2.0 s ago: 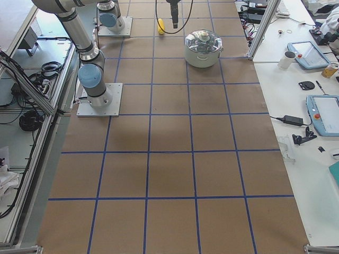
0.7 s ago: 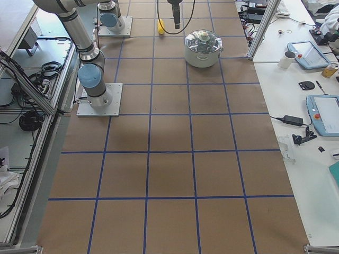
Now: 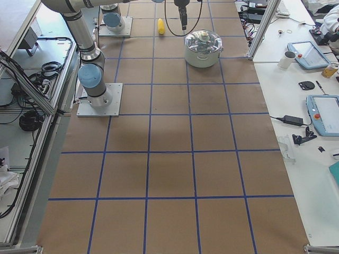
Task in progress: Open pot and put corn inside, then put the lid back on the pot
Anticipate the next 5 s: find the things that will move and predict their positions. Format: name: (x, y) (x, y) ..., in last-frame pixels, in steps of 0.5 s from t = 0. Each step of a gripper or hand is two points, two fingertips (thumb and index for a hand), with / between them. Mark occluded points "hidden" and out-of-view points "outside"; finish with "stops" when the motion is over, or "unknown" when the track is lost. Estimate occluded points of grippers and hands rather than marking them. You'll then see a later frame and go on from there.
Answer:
glass pot lid: (203, 41) (203, 41) (203, 41) (204, 41) (204, 41) (200, 39) (192, 36) (182, 36) (174, 36) stops
yellow corn cob: (160, 26) (160, 26) (160, 26) (160, 26) (160, 26) (160, 26) (160, 26) (160, 26) (160, 26) (160, 26) (169, 16)
left gripper: (184, 30)/(184, 26) (197, 31)/(196, 26) (204, 32)/(203, 28) (205, 35)/(204, 31) (206, 37)/(206, 34) (203, 36)/(202, 33) (196, 33)/(196, 30) (186, 33)/(186, 30) (178, 33)/(178, 30) stops
right gripper: outside outside outside outside outside outside (156, 22)/(167, 23) (155, 24)/(167, 24) (155, 25)/(167, 26) (157, 25)/(165, 25) (166, 18)/(172, 18)

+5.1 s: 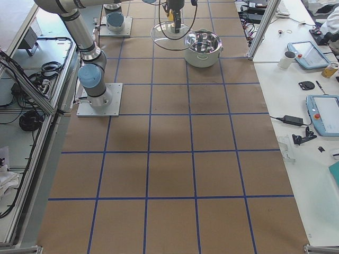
yellow corn cob: (171, 14) (179, 8) (188, 4) (195, 3) (200, 14) (204, 24) (206, 32) (206, 39) (208, 42) (205, 45) (203, 48)
right gripper: (168, 16)/(174, 16) (177, 10)/(183, 9) (186, 5)/(191, 3) (195, 3)/(197, 1) (199, 15)/(201, 12) (204, 26)/(205, 22) (205, 34)/(206, 30) (205, 41)/(206, 37) (209, 42)/(209, 39) (208, 40)/(208, 35) (207, 39)/(207, 32)

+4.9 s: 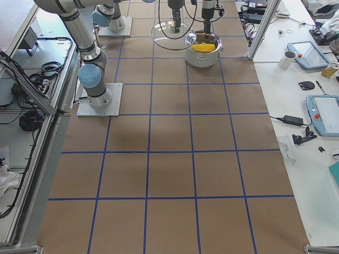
glass pot lid: (174, 35) (178, 36) (183, 36) (191, 36) (199, 36) (202, 37) (203, 38) stops
left gripper: (177, 32)/(177, 29) (182, 33)/(182, 30) (187, 33)/(186, 30) (194, 33)/(193, 30) (201, 33)/(201, 30) (203, 35)/(203, 31) (204, 36)/(204, 33) (205, 37)/(205, 34) stops
person's hand: outside outside outside outside (290, 5)/(284, 1) (291, 5)/(286, 2) (292, 5)/(288, 2) (292, 5)/(290, 3) (291, 7)/(289, 4) (290, 9)/(288, 6) (290, 9)/(287, 7)

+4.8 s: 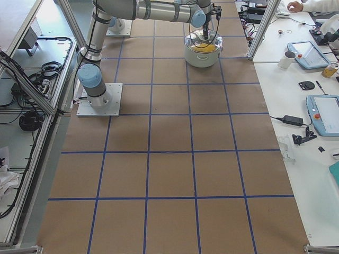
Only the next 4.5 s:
left gripper: (206, 39)/(205, 36) (205, 40)/(205, 36) (205, 40)/(204, 36) (203, 39)/(202, 35) (198, 37)/(198, 32) (194, 34)/(193, 30) (187, 32)/(187, 27) (178, 30)/(178, 26) (173, 29)/(173, 25) (174, 29)/(174, 25)
person's hand: (290, 10)/(287, 7) (290, 9)/(288, 7) (291, 9)/(288, 7) (291, 8)/(289, 7) (291, 8)/(289, 8) (291, 8)/(289, 8) (290, 8)/(287, 7) (288, 7)/(282, 5) stops

